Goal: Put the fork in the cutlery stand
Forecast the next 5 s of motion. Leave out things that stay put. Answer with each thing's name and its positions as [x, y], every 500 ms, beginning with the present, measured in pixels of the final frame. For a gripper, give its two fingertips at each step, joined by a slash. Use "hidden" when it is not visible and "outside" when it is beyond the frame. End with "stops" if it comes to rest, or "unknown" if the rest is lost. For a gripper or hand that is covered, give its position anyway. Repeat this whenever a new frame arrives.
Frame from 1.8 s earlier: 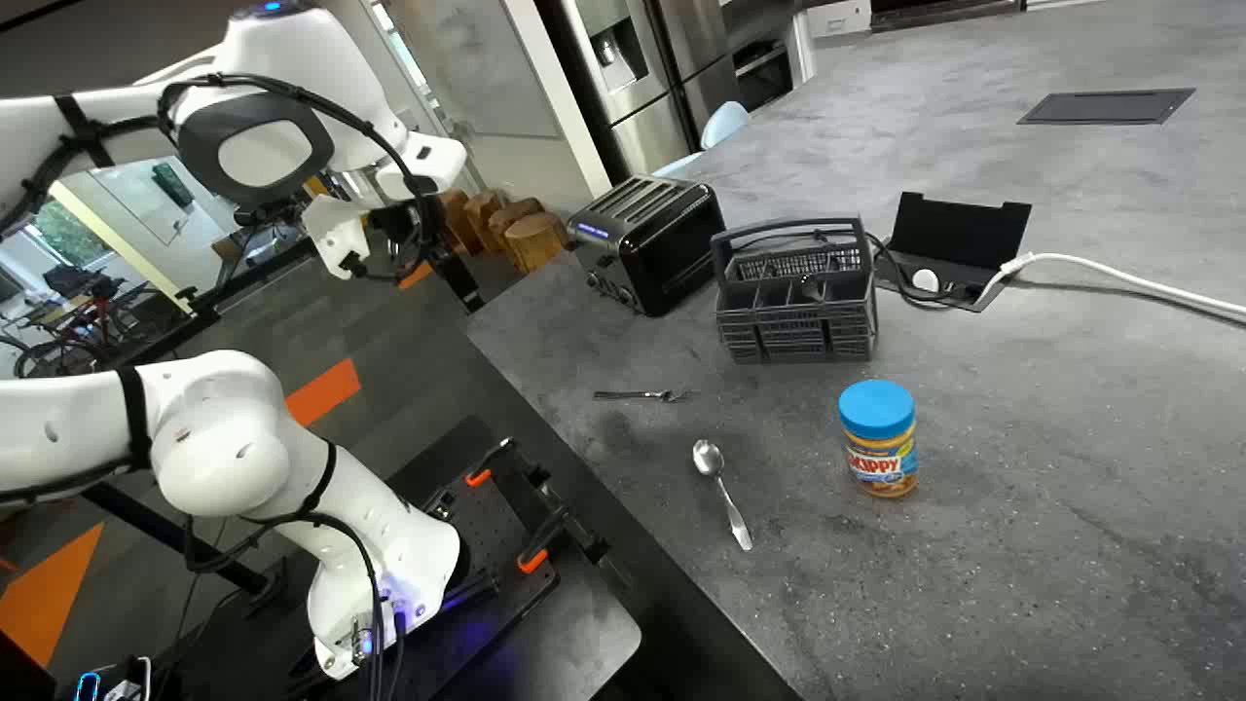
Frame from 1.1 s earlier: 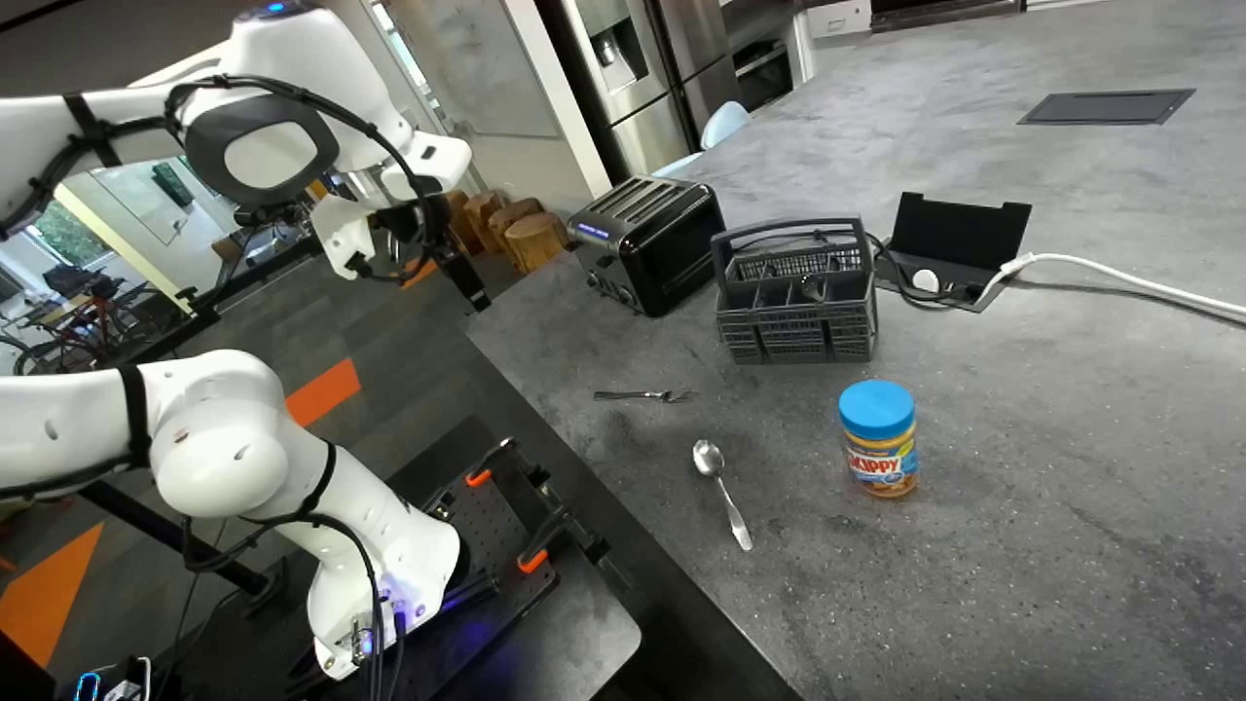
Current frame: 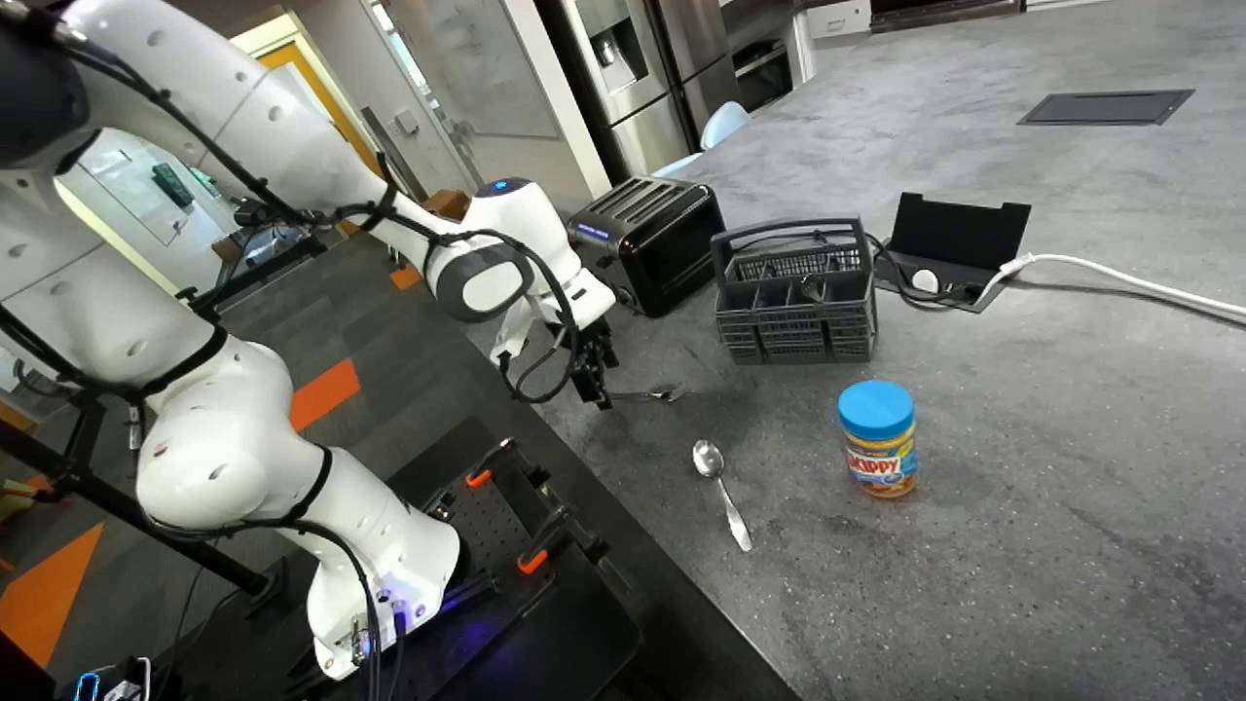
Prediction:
metal fork: [644, 395] [644, 395] [644, 395] [644, 395] [644, 395] [644, 395] [642, 394] [639, 384] [653, 354] [664, 316] [656, 283]
gripper: [609, 403]/[613, 365] [614, 410]/[618, 371] [610, 400]/[620, 362] [624, 401]/[637, 363] [627, 407]/[641, 370] [632, 411]/[646, 376] [641, 404]/[648, 387] [644, 389]/[645, 386] [661, 353]/[661, 350] [678, 307]/[678, 305] [666, 279]/[666, 277]

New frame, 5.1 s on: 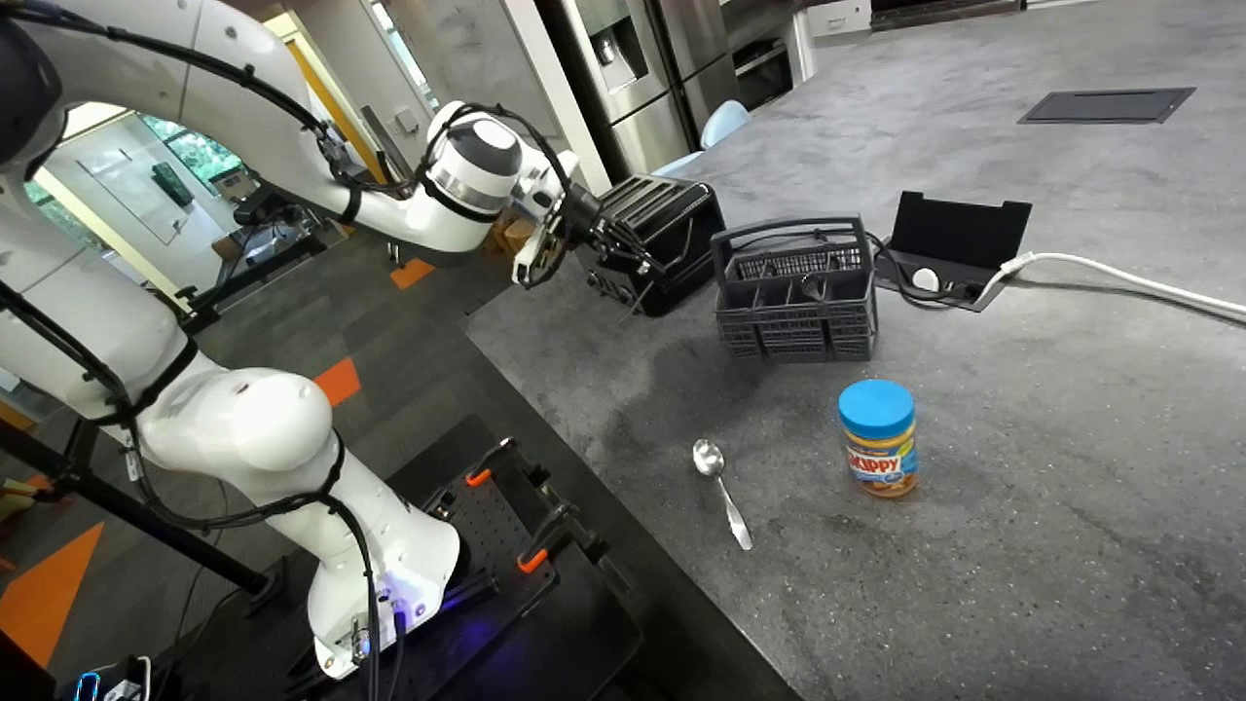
metal fork: [652, 275] [659, 266] [668, 258] [679, 252] [694, 248] [706, 242] [702, 225] [701, 203] [706, 195] [716, 207] [722, 220]
gripper: [660, 275]/[661, 274] [648, 283]/[649, 281] [665, 276]/[665, 274] [682, 250]/[682, 249] [698, 238]/[698, 236] [712, 249]/[712, 247] [707, 229]/[707, 227] [698, 206]/[698, 205] [705, 192]/[704, 191] [714, 212]/[713, 211] [718, 216]/[718, 214]

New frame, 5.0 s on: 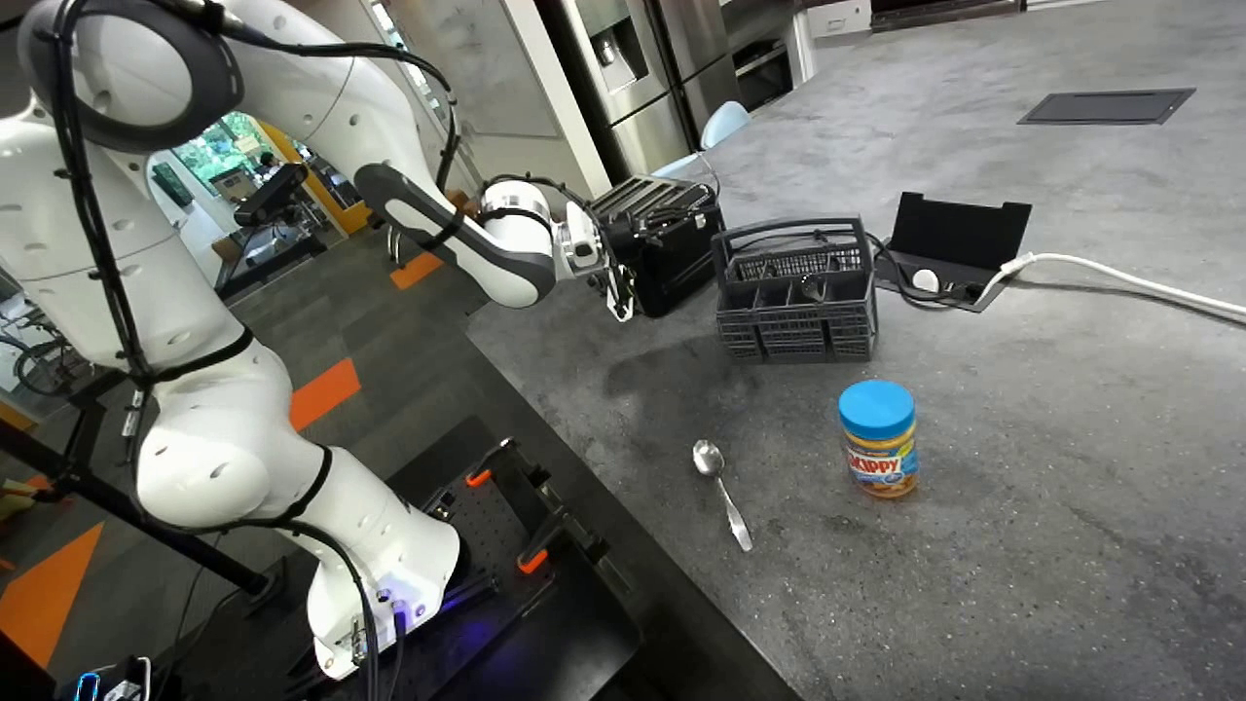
metal fork: [722, 220] [726, 233] [726, 240] [724, 240] [723, 249] [722, 259] [726, 279] [730, 292] [732, 299] stops
gripper: [718, 216]/[718, 214] [723, 227]/[722, 225] [721, 230]/[721, 229] [720, 231]/[720, 229] [714, 215]/[713, 213] [718, 249]/[718, 247] [722, 275]/[722, 273] [725, 296]/[723, 282] [709, 273]/[703, 239] [691, 233]/[688, 194] [674, 203]/[673, 169]

